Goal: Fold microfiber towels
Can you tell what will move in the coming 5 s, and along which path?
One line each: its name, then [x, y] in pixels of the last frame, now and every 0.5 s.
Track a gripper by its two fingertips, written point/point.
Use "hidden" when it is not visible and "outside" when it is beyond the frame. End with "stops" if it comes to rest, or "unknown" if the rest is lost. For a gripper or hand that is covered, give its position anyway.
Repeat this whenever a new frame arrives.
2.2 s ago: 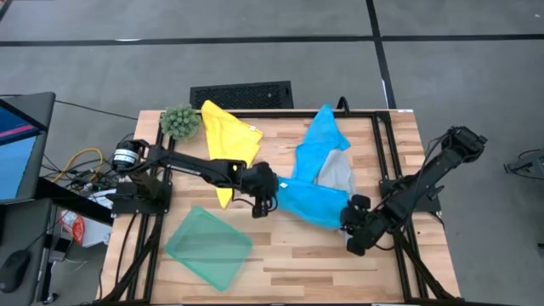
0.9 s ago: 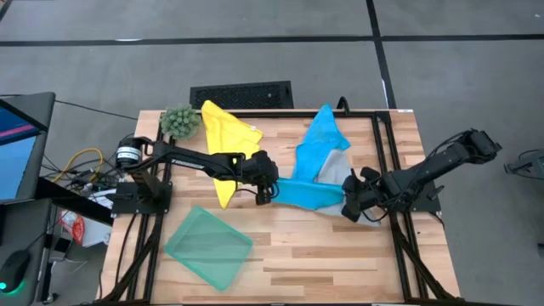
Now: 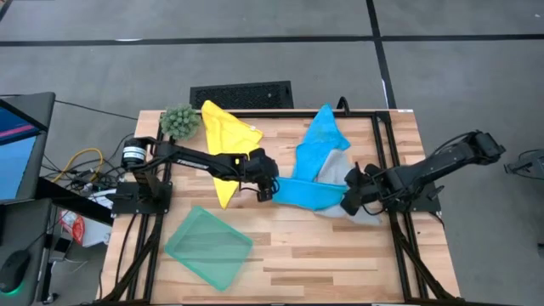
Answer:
gray towel: [341, 192] [341, 195] [342, 196] [345, 200] [345, 200] [346, 201] stops
robot's left gripper: [274, 172]/[275, 179] [283, 195]/[283, 199] [282, 198]/[282, 199] [280, 193]/[280, 194] [279, 197]/[279, 198] [279, 195]/[279, 196] [281, 204]/[281, 205] [281, 200]/[281, 200] [276, 200]/[276, 200] [280, 192]/[280, 192] [290, 184]/[290, 184]
robot's right gripper: [344, 194]/[351, 184] [343, 212]/[350, 203] [358, 236]/[365, 227] [371, 249]/[377, 240] [341, 209]/[347, 202] [344, 202]/[349, 197] [345, 202]/[349, 198] [344, 202]/[349, 198] [346, 206]/[350, 202] [341, 209]/[344, 204] [342, 209]/[352, 207]

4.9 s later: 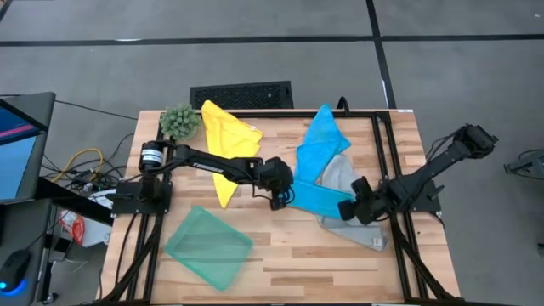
folded blue towel: [315, 198] [316, 198] [316, 198] [316, 198] [316, 197] [315, 189] [313, 188] [309, 192] [304, 195] stops
triangular blue towel: [318, 152] [318, 152] [318, 152] [318, 152] [318, 152] [317, 151] [316, 150] [309, 153] [300, 155] [292, 155] [292, 155]
gray towel: [345, 205] [345, 205] [347, 205] [349, 206] [350, 204] [355, 191] [356, 184] [353, 177] [348, 166] [342, 151] [341, 150]
robot's left gripper: [290, 186]/[290, 186] [288, 184]/[288, 184] [284, 183]/[284, 183] [282, 184]/[282, 184] [281, 184]/[281, 184] [281, 185]/[281, 185] [276, 191]/[276, 191] [270, 210]/[270, 210] stops
robot's right gripper: [340, 208]/[349, 206] [343, 212]/[354, 211] [355, 215]/[366, 211] [355, 206]/[366, 203] [354, 191]/[355, 191] [358, 152]/[359, 152] [352, 152]/[352, 152] [350, 192]/[350, 192] [340, 157]/[340, 157] [330, 149]/[330, 149] [326, 184]/[327, 184]

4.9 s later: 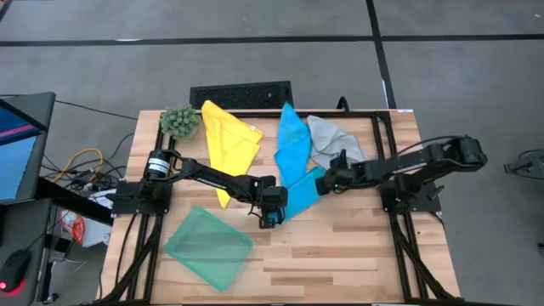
folded blue towel: [302, 195] [295, 205] [307, 217] [307, 217] [305, 216] [303, 216] [295, 214] [284, 213] [280, 213] stops
robot's left gripper: [270, 211]/[270, 211] [259, 203]/[259, 203] [270, 214]/[270, 214] [275, 210]/[275, 210] [276, 209]/[276, 209] [277, 209]/[277, 209] [277, 209]/[277, 209] [267, 209]/[267, 209] [267, 210]/[267, 210] [262, 212]/[262, 212] [259, 205]/[259, 205]
robot's right gripper: [327, 181]/[327, 181] [328, 208]/[329, 208] [338, 228]/[339, 228] [347, 221]/[353, 220] [334, 223]/[346, 221] [337, 220]/[338, 220] [312, 213]/[313, 212] [282, 212]/[283, 212] [274, 211]/[278, 209] [269, 212]/[278, 204] [294, 220]/[305, 213]

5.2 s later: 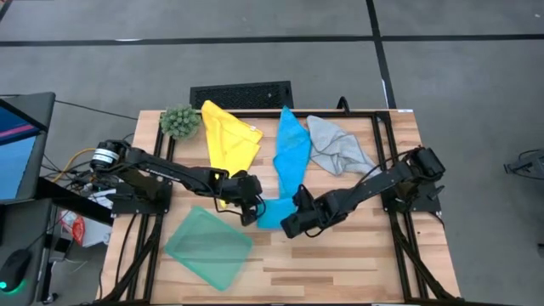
robot's left gripper: [262, 203]/[262, 203] [268, 203]/[269, 209] [269, 202]/[270, 211] [264, 206]/[265, 214] [266, 210]/[268, 217] [268, 210]/[269, 218] [267, 207]/[269, 214] [252, 188]/[255, 196] [233, 216]/[236, 224] [232, 225]/[235, 234] [232, 226]/[236, 234]
robot's right gripper: [292, 220]/[303, 213] [309, 216]/[320, 209] [296, 218]/[307, 214] [285, 204]/[289, 193] [280, 205]/[280, 193] [279, 207]/[278, 195] [282, 211]/[281, 204] [282, 210]/[282, 209] [281, 203]/[281, 203] [283, 214]/[285, 202] [281, 216]/[280, 201]

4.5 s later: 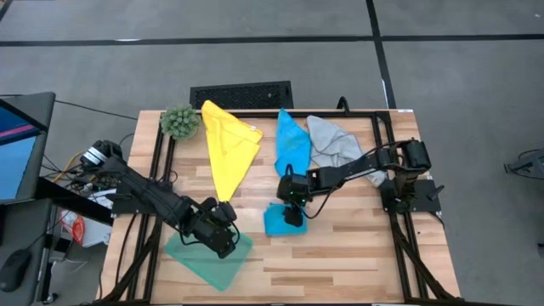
folded blue towel: [286, 219] [281, 218] [277, 218] [272, 217] [244, 217] [236, 230] [234, 246] [233, 260] [229, 259] [224, 255] [223, 252]
robot's left gripper: [232, 225]/[235, 234] [232, 226]/[236, 234] [231, 227]/[236, 235] [230, 228]/[234, 236] [217, 223]/[221, 231] [201, 211]/[204, 218] [198, 201]/[200, 209] [200, 193]/[203, 199] [200, 191]/[204, 198] [200, 191]/[204, 198] [203, 204]/[206, 211]
robot's right gripper: [283, 214]/[285, 202] [281, 216]/[280, 201] [283, 218]/[283, 216] [268, 210]/[268, 210] [248, 210]/[249, 209] [224, 228]/[224, 227] [219, 248]/[219, 247] [236, 256]/[235, 256] [234, 258]/[232, 256] [226, 259]/[218, 248] [233, 229]/[227, 215]

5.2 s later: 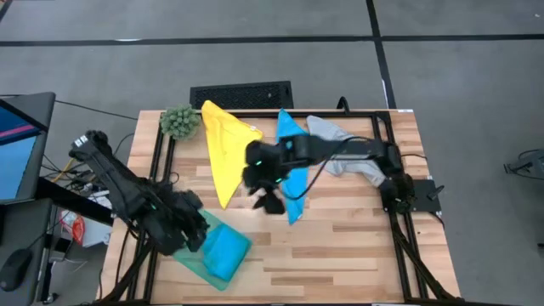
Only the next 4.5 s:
folded blue towel: [224, 252] [224, 252] [224, 252] [224, 252] [224, 252] [224, 252] [224, 252] [222, 251] [211, 241] [198, 232]
robot's left gripper: [206, 222]/[209, 227] [209, 243]/[209, 243] [215, 238]/[216, 240] [218, 244]/[224, 251] [223, 251]/[225, 254] [215, 243]/[216, 244] [212, 248]/[220, 256] [222, 255]/[222, 256] [207, 244]/[207, 244] [188, 229]/[188, 230]
robot's right gripper: [256, 209]/[252, 195] [291, 183]/[291, 165] [302, 199]/[301, 181] [309, 200]/[308, 181] [311, 201]/[310, 183] stops

